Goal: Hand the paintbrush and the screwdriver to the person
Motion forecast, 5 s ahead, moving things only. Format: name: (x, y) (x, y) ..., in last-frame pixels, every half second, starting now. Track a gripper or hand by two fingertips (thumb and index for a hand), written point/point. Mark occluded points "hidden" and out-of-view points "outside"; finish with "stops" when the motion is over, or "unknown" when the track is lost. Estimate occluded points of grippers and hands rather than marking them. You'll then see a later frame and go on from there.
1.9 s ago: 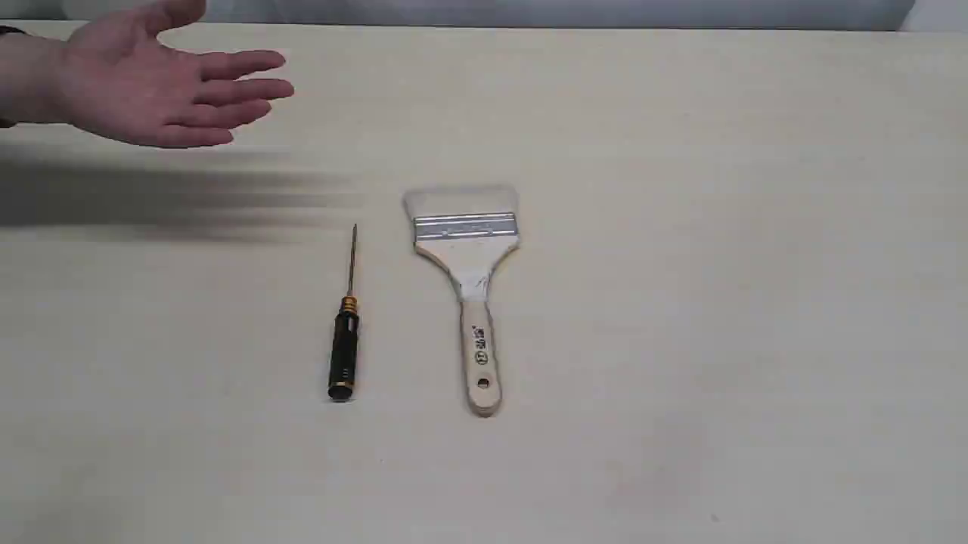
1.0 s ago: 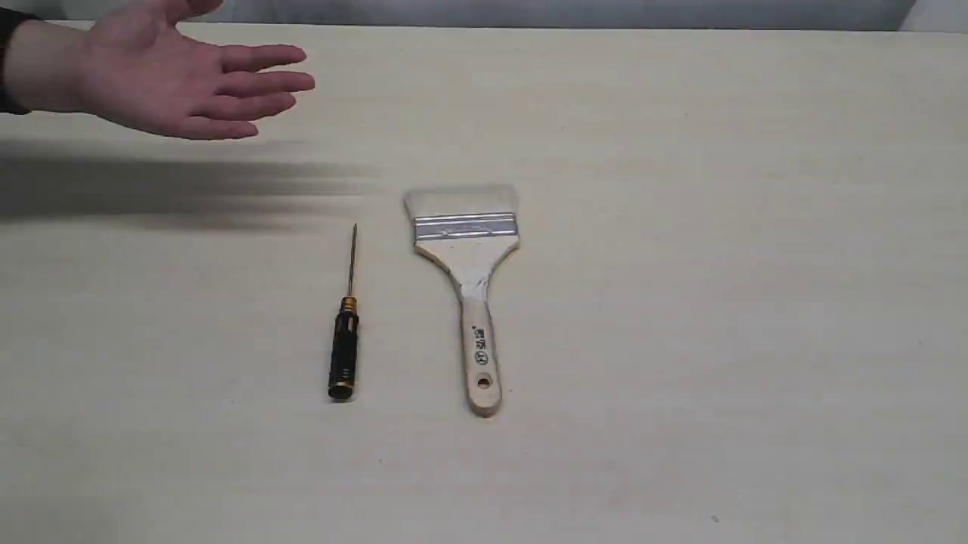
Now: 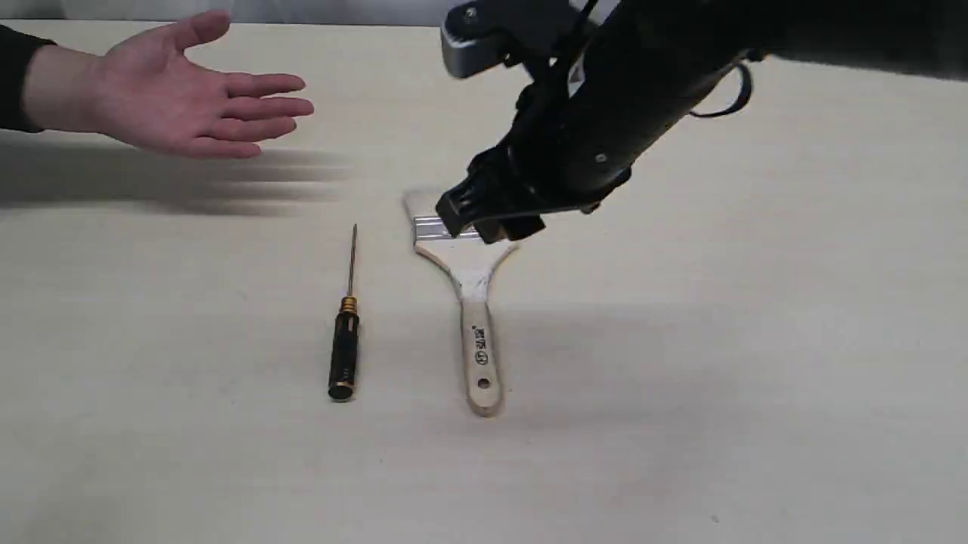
wide paintbrush with wooden handle: (469, 281) (469, 281) (464, 278) (452, 278) (428, 280) (416, 300) (414, 313) (409, 302) (369, 225) (293, 136) (194, 94)
person's hand: (227, 18)/(304, 83) (218, 29)/(296, 92) (220, 38)/(296, 102) (224, 45)/(298, 108) (231, 47)/(304, 111) (237, 57)/(311, 129) (235, 53)/(310, 123) (233, 49)/(308, 115) (235, 51)/(306, 115) (223, 56)/(313, 128) (184, 74)/(292, 143)
robot's right gripper: (476, 233)/(538, 202) (422, 296)/(480, 264) (436, 331)/(494, 304) (436, 310)/(465, 299) (417, 230)/(448, 219) (366, 67)/(373, 65) (390, 279)/(466, 243) (410, 359)/(456, 337) (389, 317)/(419, 301) (289, 161)/(326, 149) (213, 183)/(271, 161)

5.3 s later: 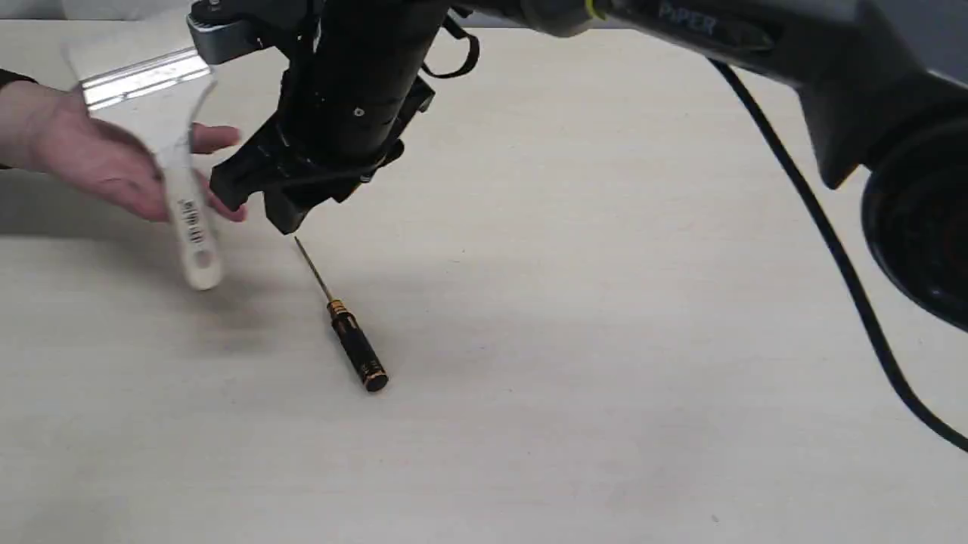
black and gold screwdriver: (345, 325) (345, 325) (345, 325) (354, 316) (294, 257) (234, 197) hidden hidden hidden hidden hidden
person's hand: (154, 94)/(239, 136) outside outside (227, 0)/(309, 15) (233, 33)/(310, 72) (239, 65)/(312, 130) outside outside outside outside outside
robot's right gripper: (267, 230)/(323, 199) (308, 263)/(364, 229) (337, 354)/(387, 315) (360, 348)/(380, 331) (287, 218)/(311, 201) (209, 191)/(235, 174) (236, 124)/(243, 120) outside (484, 68)/(491, 63) (532, 93)/(538, 88) (655, 93)/(662, 88)

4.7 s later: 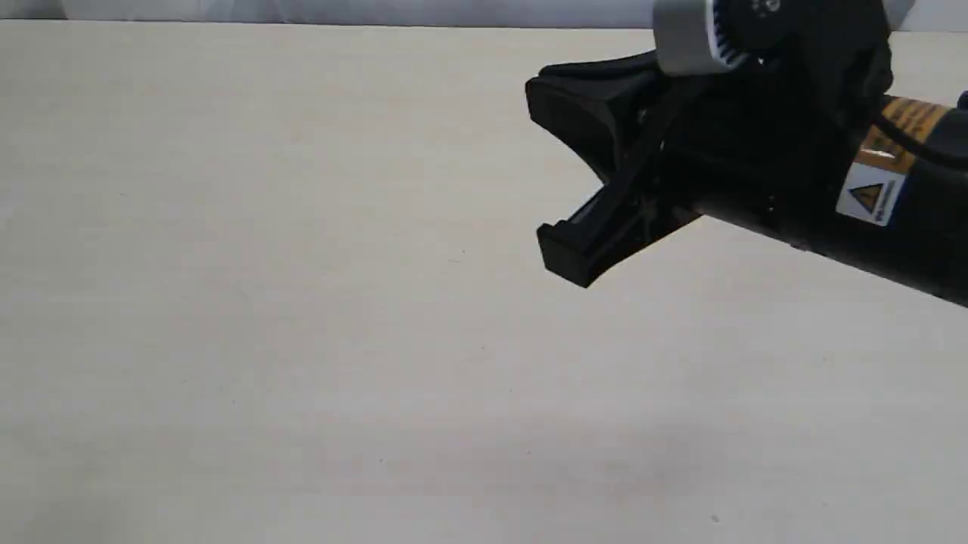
robot's right gripper: (532, 93)/(538, 88) (898, 75)/(907, 72) outside outside outside outside outside stops

